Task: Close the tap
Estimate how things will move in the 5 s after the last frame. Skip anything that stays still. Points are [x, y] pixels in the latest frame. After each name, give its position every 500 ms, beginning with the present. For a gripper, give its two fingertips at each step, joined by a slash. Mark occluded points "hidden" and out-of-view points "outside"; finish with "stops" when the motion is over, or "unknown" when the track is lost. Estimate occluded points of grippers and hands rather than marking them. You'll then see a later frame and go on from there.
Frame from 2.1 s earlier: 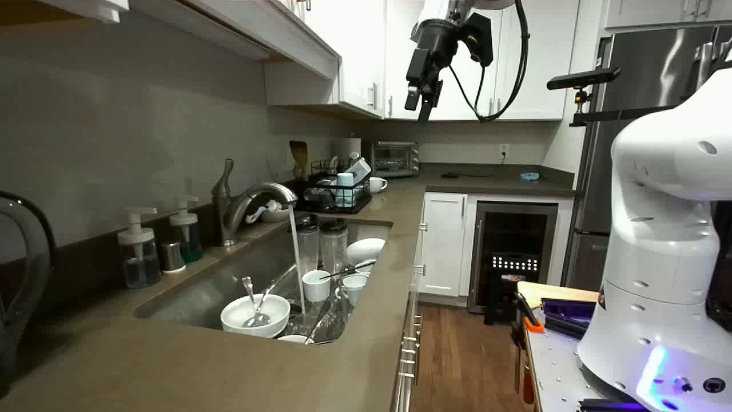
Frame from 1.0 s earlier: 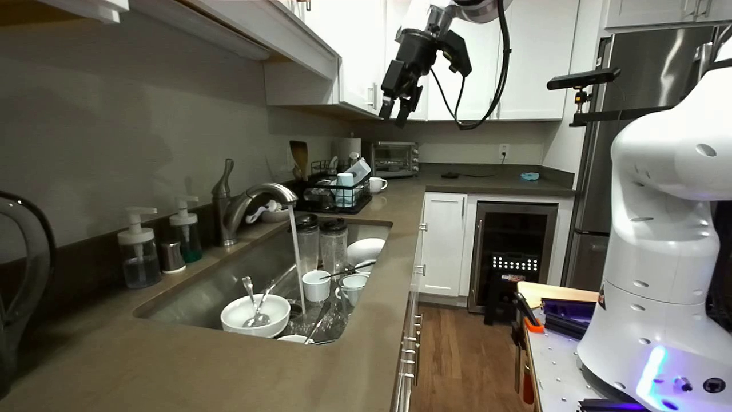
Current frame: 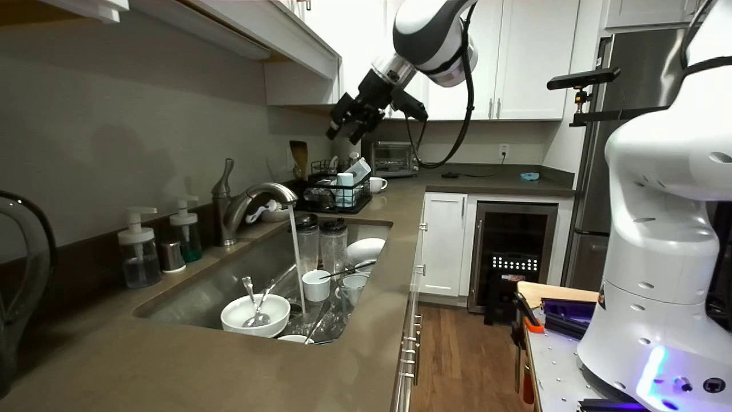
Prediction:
gripper: [351, 143]/[330, 138] [319, 139]/[295, 134] [316, 137]/[292, 133] [312, 136]/[287, 133] [294, 140]/[265, 135] [289, 151]/[262, 149] [273, 152]/[258, 151] [261, 142]/[257, 141] [261, 143]/[248, 141] [262, 143]/[248, 141] [258, 138]/[231, 133]

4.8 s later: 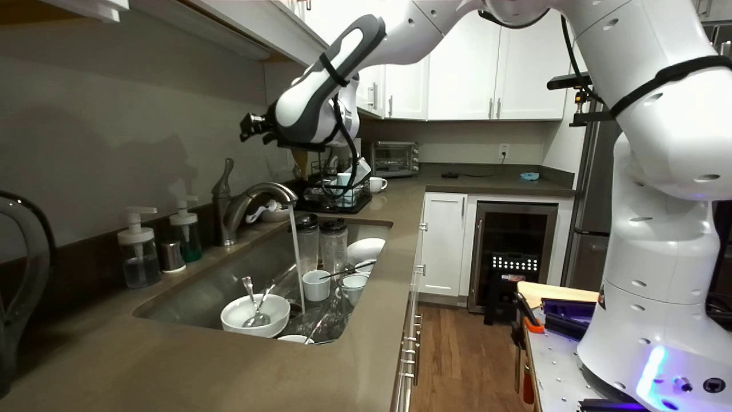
gripper: [263, 142]/[242, 138] [248, 137]/[219, 132] [238, 146]/[226, 145] [227, 156]/[227, 156] [234, 152]/[233, 152] [230, 147]/[229, 146] [230, 147]/[229, 147] [229, 150]/[228, 150] [229, 149]/[228, 149] [229, 153]/[228, 153] [229, 155]/[228, 155]

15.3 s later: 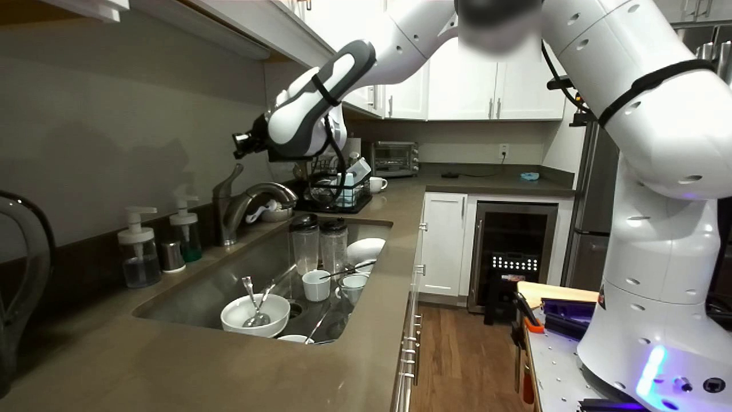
gripper: [237, 156]/[236, 156] [234, 158]/[233, 158] [234, 162]/[233, 162] [235, 162]/[234, 162] [234, 163]/[234, 163] [234, 164]/[233, 164] [235, 163]/[234, 163] [238, 164]/[237, 164] [239, 150]/[238, 150] [249, 141]/[248, 141] [273, 144]/[272, 144]

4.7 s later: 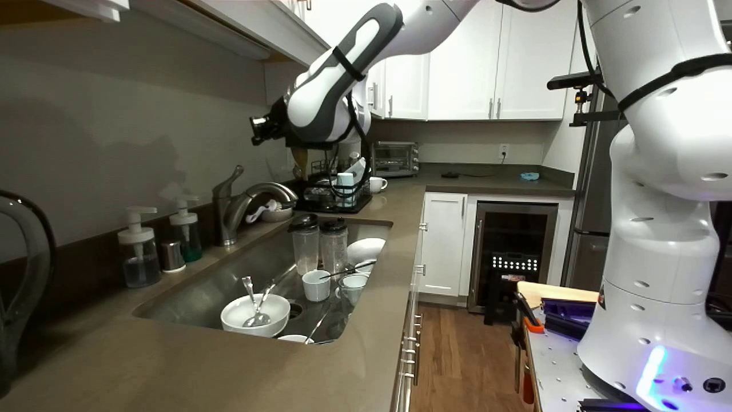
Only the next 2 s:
gripper: [255, 143]/[254, 143] [283, 144]/[282, 144] [295, 139]/[294, 139] [299, 142]/[295, 142] [301, 143]/[293, 142]

